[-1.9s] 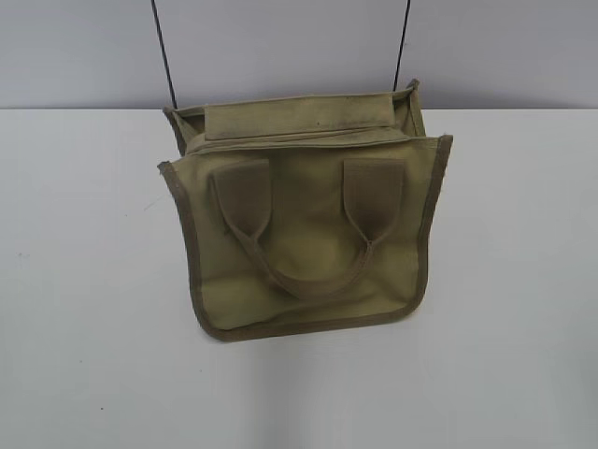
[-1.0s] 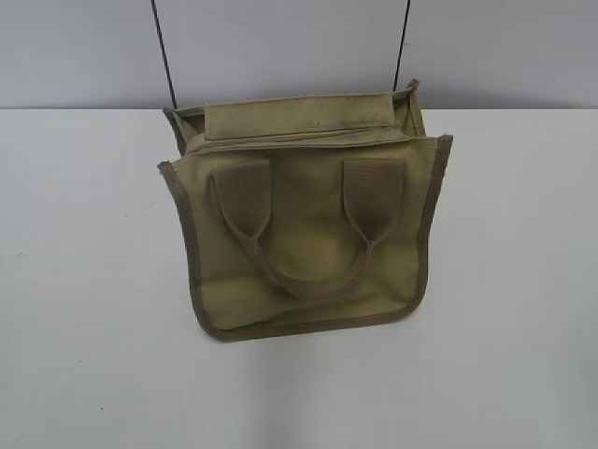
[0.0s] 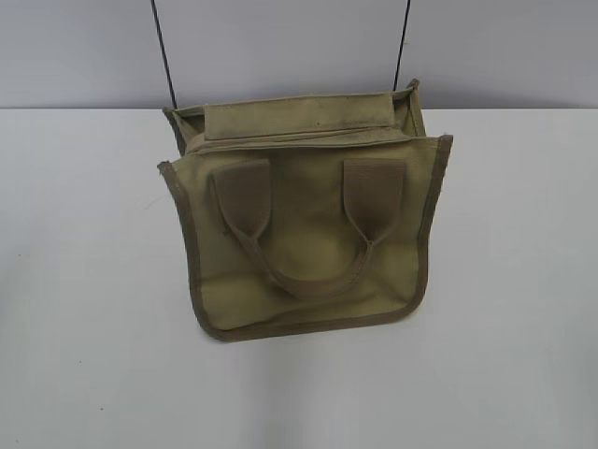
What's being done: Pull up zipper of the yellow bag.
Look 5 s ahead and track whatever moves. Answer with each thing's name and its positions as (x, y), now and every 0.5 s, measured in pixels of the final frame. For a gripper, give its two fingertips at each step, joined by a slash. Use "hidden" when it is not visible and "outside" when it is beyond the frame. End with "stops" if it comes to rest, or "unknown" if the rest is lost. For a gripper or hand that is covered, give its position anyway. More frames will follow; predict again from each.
silver zipper pull: hidden hidden hidden hidden hidden hidden hidden hidden (150, 154) (164, 148) (161, 146)
robot's left gripper: outside outside (101, 190)/(131, 205) (166, 229)/(183, 243) (195, 233)/(208, 244) (207, 206)/(220, 216) (221, 204)/(222, 204) (188, 191)/(188, 191) (163, 172)/(163, 172) (155, 168)/(155, 168) (148, 156)/(148, 156)

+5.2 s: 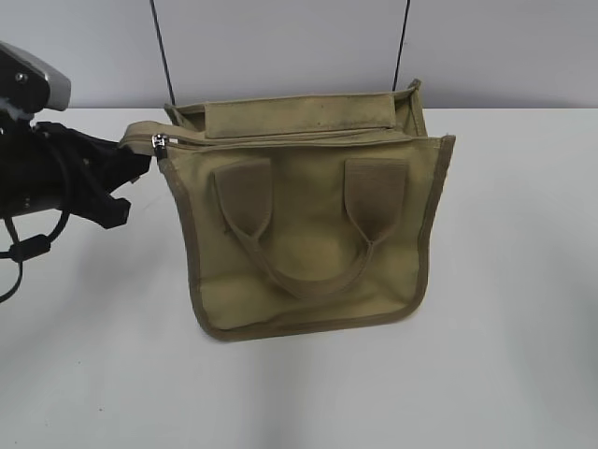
silver zipper pull: (160, 146) (151, 146) (151, 139) (150, 135) hidden hidden hidden hidden hidden (222, 110) (218, 116)
robot's left gripper: (148, 156)/(148, 156) (137, 141)/(137, 141) (137, 128)/(137, 128) (135, 122)/(136, 122) (134, 117)/(134, 117) (134, 117)/(134, 117) (135, 116)/(136, 116) (140, 115)/(140, 115) (136, 120)/(136, 120) (139, 122)/(139, 122) (140, 124)/(140, 124)
robot's right gripper: outside (365, 72)/(436, 69) (133, 85)/(196, 92) (112, 136)/(163, 143) (115, 150)/(163, 158) (126, 145)/(154, 152) (146, 161)/(155, 162) (164, 149)/(173, 151) (194, 94)/(194, 95) (230, 112)/(230, 112) (233, 131)/(233, 131)

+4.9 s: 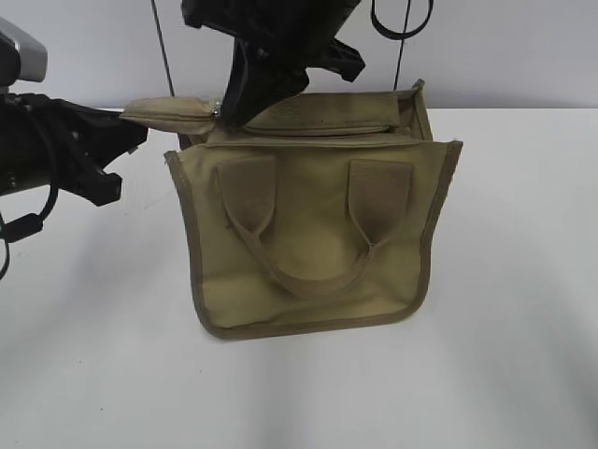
yellow canvas bag: (307, 213) (302, 214) (296, 212) stops
silver zipper pull: (221, 112) (203, 137) (183, 124) (194, 128) (200, 128) (197, 123) (194, 118) (192, 114) (205, 122) (239, 116) (286, 112)
robot's left gripper: (141, 124)/(141, 124) (119, 124)/(119, 124) (107, 130)/(107, 130) (111, 154)/(111, 154) (116, 150)/(116, 150) (111, 150)/(111, 150) (109, 146)/(109, 146) (110, 143)/(110, 143) (102, 140)/(102, 140) (98, 144)/(98, 144) (97, 145)/(97, 145)
robot's right gripper: (236, 123)/(236, 123) (212, 149)/(212, 149) (185, 142)/(185, 142) (199, 144)/(199, 144) (226, 140)/(226, 140) (210, 136)/(210, 136) (202, 128)/(202, 128) (199, 113)/(199, 113) (224, 131)/(224, 131) (260, 126)/(260, 126) (308, 101)/(308, 101)

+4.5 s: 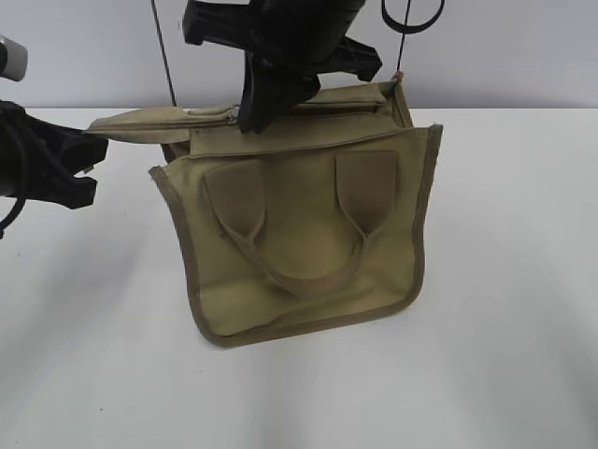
silver zipper pull: (237, 116) (284, 112) (331, 108) (370, 102) (327, 113) (336, 120) stops
robot's left gripper: (98, 144)/(98, 144) (97, 145)/(97, 145) (98, 142)/(98, 142) (98, 143)/(98, 143) (81, 155)/(81, 155) (49, 154)/(99, 169) outside/(33, 317) outside/(18, 236) outside stops
robot's right gripper: (258, 127)/(258, 127) (305, 102)/(305, 102) (331, 115)/(331, 115) (404, 110)/(404, 110) (476, 105)/(476, 105) (454, 70)/(508, 67) outside outside outside stops

